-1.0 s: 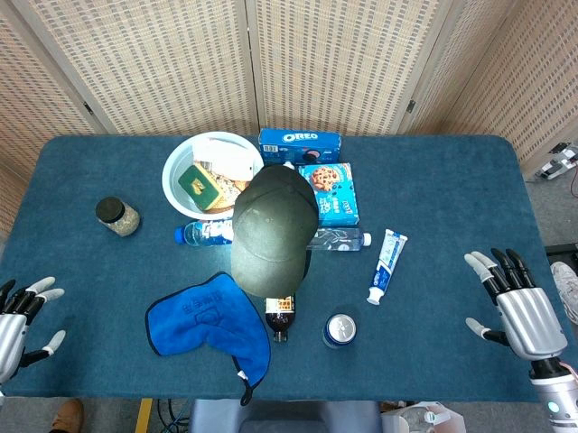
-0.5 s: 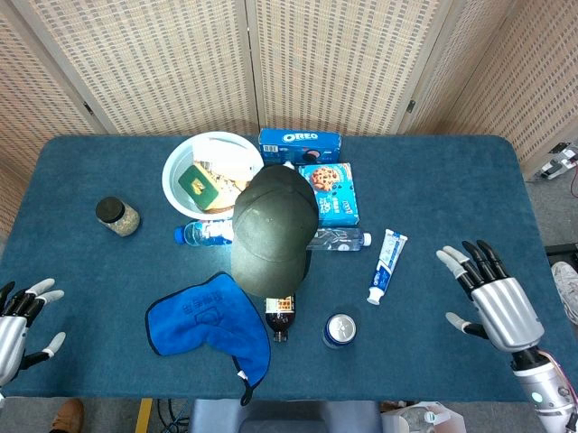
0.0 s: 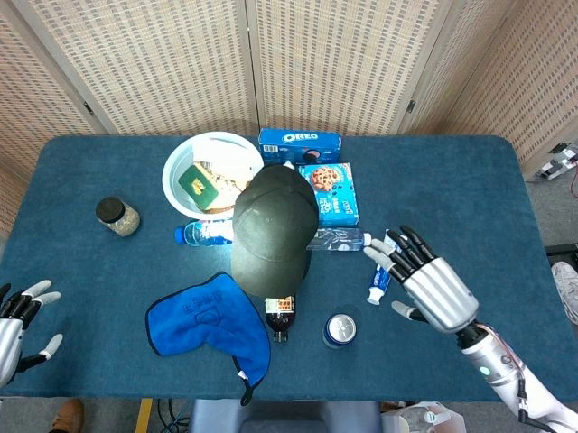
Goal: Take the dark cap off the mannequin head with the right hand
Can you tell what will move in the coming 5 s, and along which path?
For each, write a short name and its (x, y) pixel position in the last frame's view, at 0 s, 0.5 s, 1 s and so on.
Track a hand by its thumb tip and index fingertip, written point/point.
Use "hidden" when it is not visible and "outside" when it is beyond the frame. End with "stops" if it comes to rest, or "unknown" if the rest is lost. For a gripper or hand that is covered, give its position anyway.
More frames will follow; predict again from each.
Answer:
dark baseball cap: (274, 231) (274, 231) (274, 231) (274, 231) (274, 231) (274, 231) (274, 229) (275, 222) (277, 214) (277, 208) (282, 197)
left robot hand: (61, 336)/(60, 295) (57, 337)/(56, 295) (52, 338)/(50, 297) (49, 338)/(48, 297) (48, 338)/(46, 297) (49, 338)/(48, 297) (48, 337)/(46, 296) stops
right robot hand: (393, 304)/(365, 249) (347, 300)/(310, 254) (316, 295)/(276, 256) (289, 297)/(252, 262) (272, 301)/(240, 270) (258, 293)/(227, 265) (247, 283)/(223, 262) (241, 265)/(226, 240) (243, 255)/(231, 232) (246, 245)/(240, 224) (252, 230)/(248, 208)

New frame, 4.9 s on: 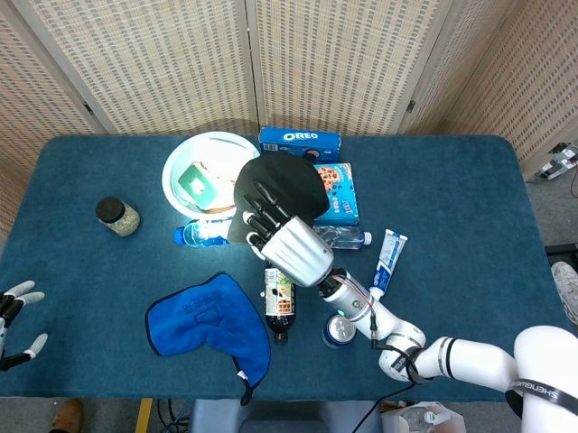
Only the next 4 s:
dark baseball cap: (278, 203) (297, 172) (334, 156) (382, 169) (386, 187) (381, 203) (380, 214) stops
left robot hand: (46, 335)/(44, 295) (46, 335)/(44, 294) (49, 334)/(47, 294) (54, 334)/(52, 294) (56, 336)/(55, 295) (55, 337)/(54, 296) (53, 337)/(51, 297) (53, 333)/(51, 293) (57, 328)/(56, 288)
right robot hand: (248, 236)/(244, 215) (265, 205)/(263, 183) (304, 185)/(303, 163) (355, 191)/(355, 172) (357, 211)/(357, 194) (356, 238)/(341, 207) (361, 261)/(335, 219) (398, 272)/(378, 223) (457, 291)/(448, 239)

